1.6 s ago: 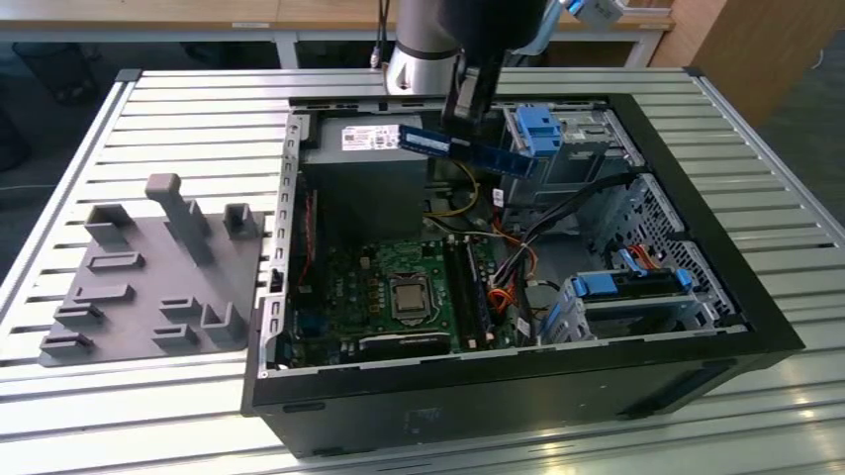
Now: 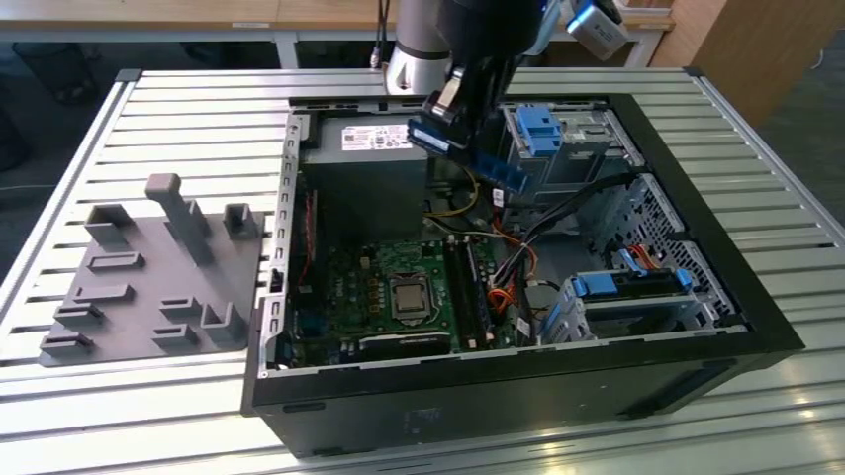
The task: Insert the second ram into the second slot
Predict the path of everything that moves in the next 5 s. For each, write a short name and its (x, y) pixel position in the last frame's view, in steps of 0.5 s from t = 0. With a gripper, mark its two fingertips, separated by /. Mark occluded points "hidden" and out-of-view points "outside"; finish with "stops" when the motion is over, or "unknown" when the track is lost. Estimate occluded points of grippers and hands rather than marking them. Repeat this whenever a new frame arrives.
blue RAM stick: (466, 156) (466, 158) (466, 161) (467, 164) (468, 168) (468, 171) (469, 175) (469, 179) (468, 185) (466, 191) (466, 201)
gripper: (465, 157)/(462, 160) (465, 159)/(463, 161) (465, 160)/(463, 162) (466, 162)/(463, 164) (466, 164)/(463, 166) (466, 166)/(463, 168) (466, 169)/(463, 170) (467, 172)/(463, 173) (467, 175)/(463, 175) (467, 178)/(463, 179) (466, 185)/(462, 185)

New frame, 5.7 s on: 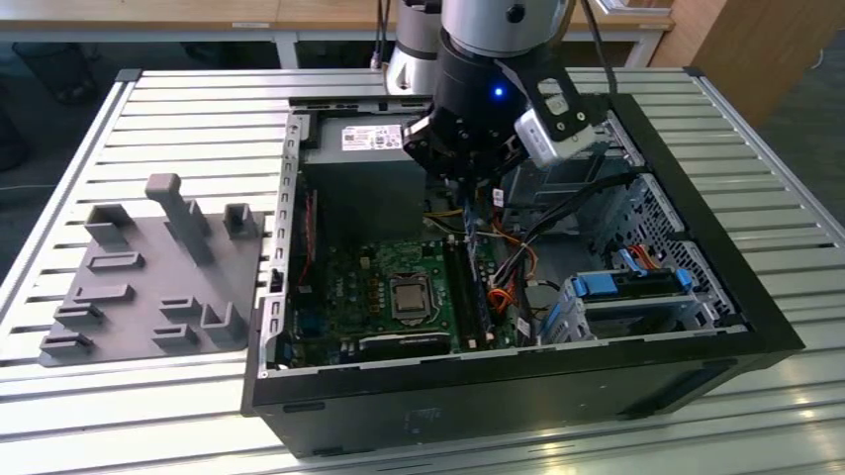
blue RAM stick: (469, 215) (470, 224) (470, 232) (469, 237) (469, 244) (470, 250) (471, 255) (471, 258) (471, 261) stops
gripper: (467, 200)/(463, 200) (467, 208)/(463, 208) (466, 214)/(463, 215) (465, 220)/(462, 220) (466, 228)/(462, 228) (466, 235)/(463, 235) (466, 240)/(463, 240) (466, 246)/(462, 246) stops

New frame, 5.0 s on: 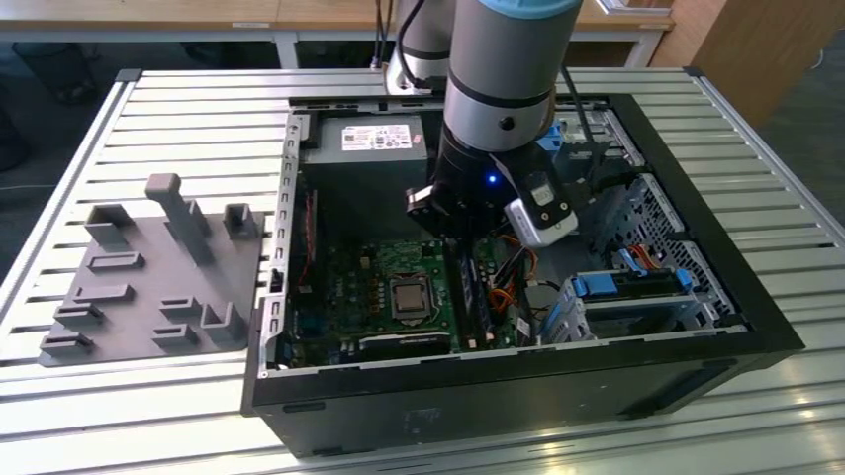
blue RAM stick: (470, 267) (471, 270) (471, 273) (471, 276) (472, 279) (473, 281) stops
gripper: (465, 252)/(462, 252) (465, 256)/(461, 256) (465, 260)/(462, 260) (465, 264)/(462, 264) (465, 268)/(461, 268) (465, 271)/(462, 271) (465, 271)/(462, 271) (466, 274)/(463, 275) stops

